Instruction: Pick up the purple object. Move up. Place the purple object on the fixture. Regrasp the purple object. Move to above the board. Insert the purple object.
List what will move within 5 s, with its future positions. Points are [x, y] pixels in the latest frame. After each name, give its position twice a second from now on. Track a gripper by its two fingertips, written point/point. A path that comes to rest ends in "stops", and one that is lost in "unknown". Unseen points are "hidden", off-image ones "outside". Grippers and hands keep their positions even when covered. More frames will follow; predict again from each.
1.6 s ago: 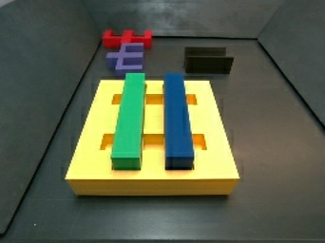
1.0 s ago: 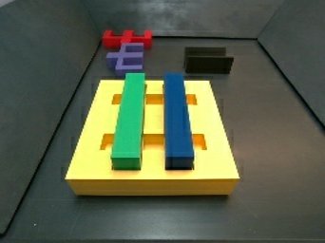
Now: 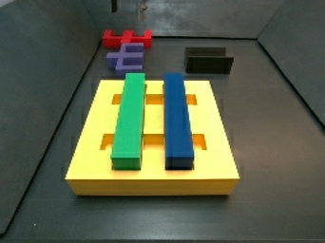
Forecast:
purple three-pronged block: [127, 60] [127, 60] [127, 60] [127, 60] [127, 60] [127, 60] [127, 60] [128, 59] [129, 58] [130, 53] [131, 48]
robot gripper: [114, 12]/[140, 21] [113, 20]/[130, 30] [112, 26]/[121, 39] [114, 31]/[115, 45] [114, 41]/[111, 56] [113, 50]/[110, 66] [113, 55]/[110, 72] [114, 57]/[111, 69] [114, 58]/[113, 66] [114, 53]/[113, 60] [114, 48]/[114, 55]

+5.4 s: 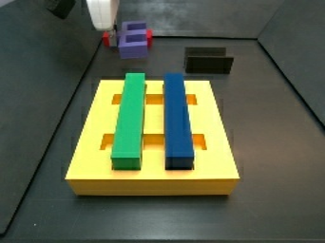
purple three-pronged block: [131, 39] [142, 42] [154, 42] [166, 37] [178, 34] [188, 34] [196, 36] [202, 35] [209, 30] [212, 39] [213, 47]
robot gripper: [114, 40]/[113, 46] [122, 43]/[123, 49] [131, 43]/[136, 48] [142, 38]/[150, 42] [153, 35]/[165, 37] [164, 34]/[179, 35] [177, 34]/[194, 33] [189, 30]/[207, 28] [200, 23]/[218, 19] [205, 32]/[222, 30] [207, 41]/[224, 40]

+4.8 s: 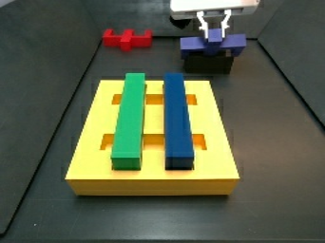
purple three-pronged block: [213, 45] [214, 49] [213, 51] stops
robot gripper: [207, 39]/[223, 38] [209, 44]/[225, 43] [204, 43]/[232, 42] [201, 42]/[238, 41] [204, 41]/[240, 40] [206, 41]/[242, 41] [206, 41]/[241, 41] [203, 40]/[239, 39] [201, 40]/[236, 39] [198, 41]/[233, 40] [196, 41]/[232, 41]

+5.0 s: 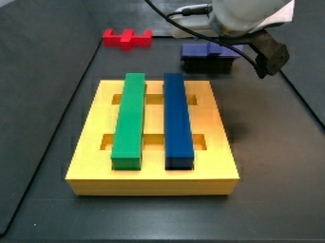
robot gripper: [196, 41]/[232, 41] [195, 45]/[231, 44] [196, 48]/[228, 47] [204, 48]/[220, 48] [203, 47]/[219, 47] [201, 47]/[218, 47] [201, 47]/[217, 47] outside outside outside outside

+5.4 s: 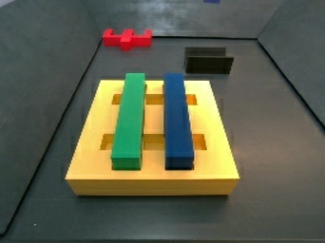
purple three-pronged block: [155, 0] [153, 1] [148, 38] [143, 75] [143, 95] [147, 103] [154, 105] [147, 106] [147, 109] [146, 112] [152, 117]
robot gripper: outside outside outside [121, 80]/[154, 79] [122, 86]/[156, 84] [127, 95]/[161, 91] [135, 97]/[169, 94] [127, 98]/[161, 95] [127, 102]/[161, 99] [128, 105]/[161, 102] [135, 110]/[167, 108]

